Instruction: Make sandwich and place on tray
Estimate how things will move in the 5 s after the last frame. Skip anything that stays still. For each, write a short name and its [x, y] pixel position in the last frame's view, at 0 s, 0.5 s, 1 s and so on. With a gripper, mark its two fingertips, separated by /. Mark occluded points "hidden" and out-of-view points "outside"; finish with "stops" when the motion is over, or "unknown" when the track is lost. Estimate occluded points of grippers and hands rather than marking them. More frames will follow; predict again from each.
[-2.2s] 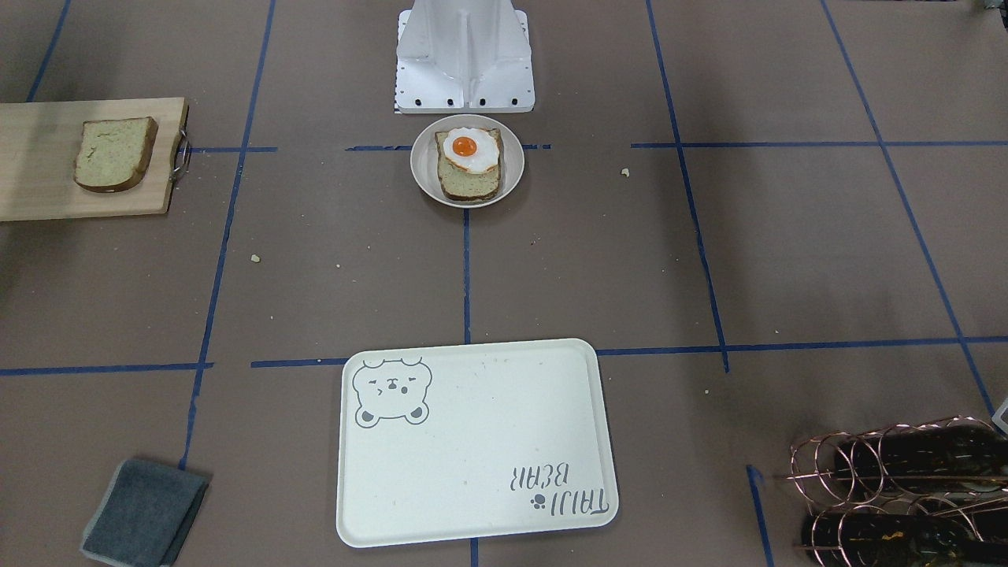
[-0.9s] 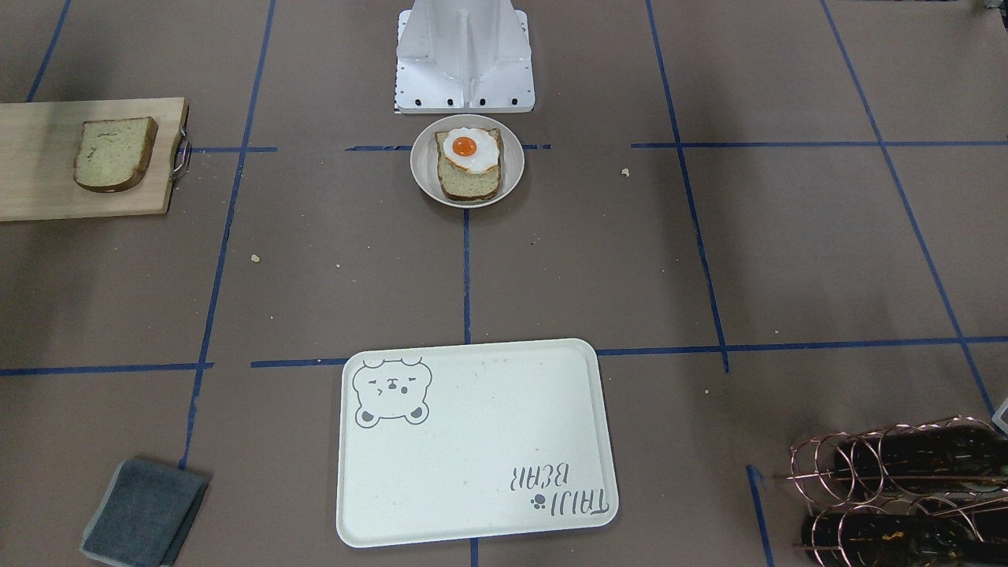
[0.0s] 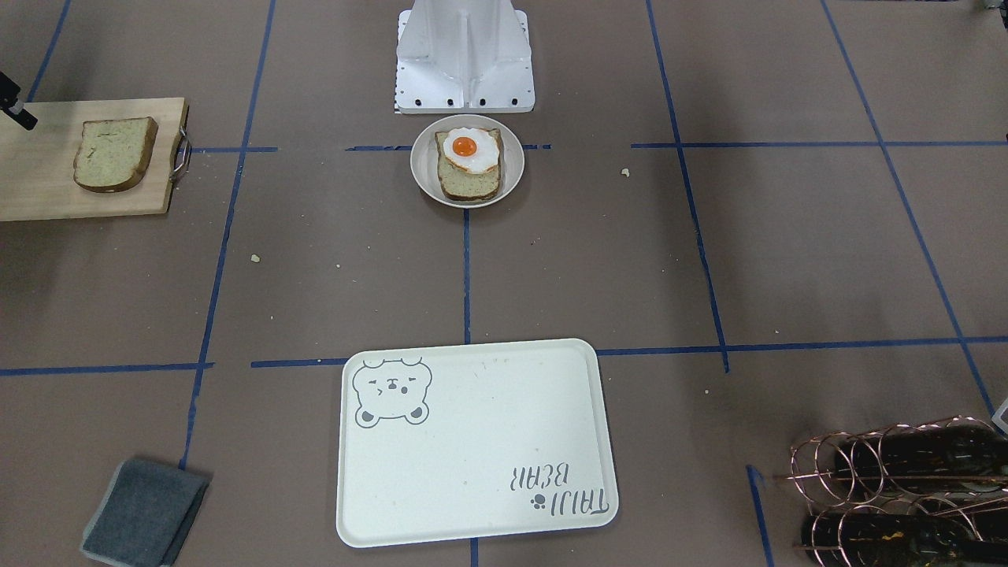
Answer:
plain bread slice: [115, 153] [115, 153] [115, 153] [115, 153] [120, 153] [147, 149] [236, 144] [339, 139] [424, 137] [448, 146] [472, 155]
robot's right gripper: [35, 128]/outside [71, 150]/[38, 156] [105, 156]/[74, 164] [108, 159]/[79, 166] [97, 165]/[93, 166] [111, 157]/[107, 158] [171, 135]/[169, 137] [279, 144]/[277, 146] [410, 140]/[408, 141] [455, 154]/[452, 156] [448, 161]/[445, 162]

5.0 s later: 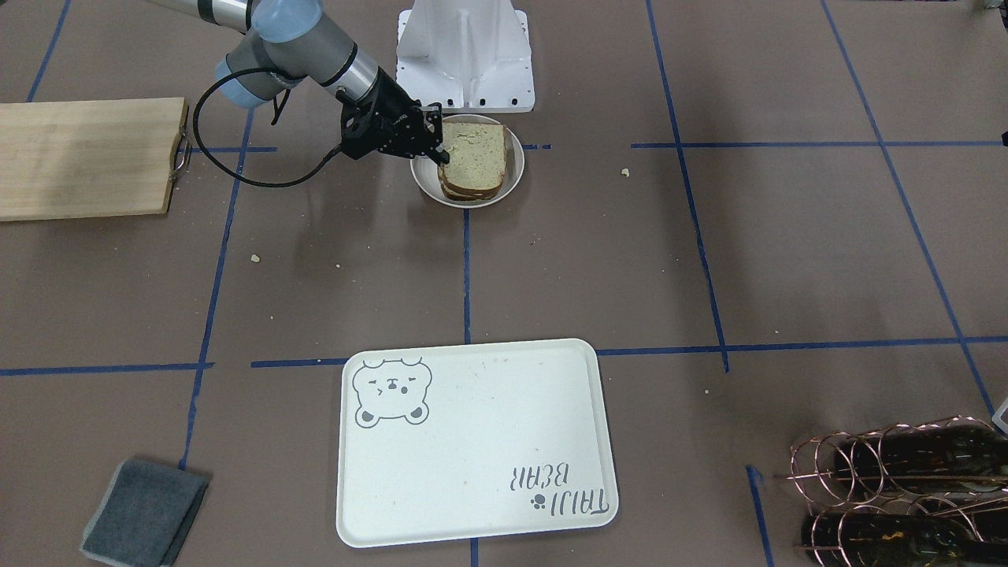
robot's left gripper: outside/[1003, 144] outside/[1003, 145] outside/[1006, 152] outside [992, 215]/[920, 175] [745, 189]/[697, 147] [644, 165]/[598, 138] [566, 165]/[535, 154] [538, 169]/[513, 161] [524, 169]/[513, 165] [519, 169]/[511, 166]
robot's right gripper: [446, 161]/[444, 162] [446, 160]/[430, 168] [437, 137]/[388, 151] [342, 183]/[284, 194] [163, 222]/[95, 235] [4, 198]/outside outside outside stops

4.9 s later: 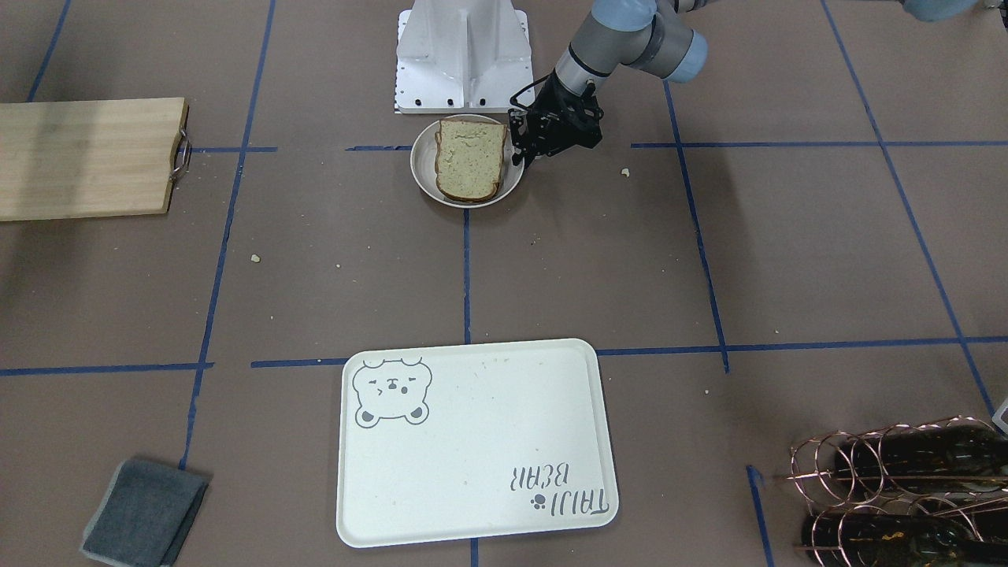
plain bread slice: [469, 159] [465, 152] [471, 235] [479, 333] [477, 406] [478, 430] [482, 432] stops
round white plate: [466, 161] [461, 152] [468, 232] [477, 327] [478, 399] [478, 422] stops
bread slice with egg topping: [468, 164] [464, 157] [470, 238] [477, 335] [477, 406] [478, 428] stops
robot's left gripper: [520, 169]/[510, 166] [512, 162]/[510, 162] [525, 197]/[523, 196] [547, 316]/[545, 316] [544, 414]/[541, 414] [548, 426]/[537, 424] [605, 420]/[542, 402] [723, 339]/[651, 313] [952, 241]/[874, 214] outside/[977, 171] outside/[1005, 144]

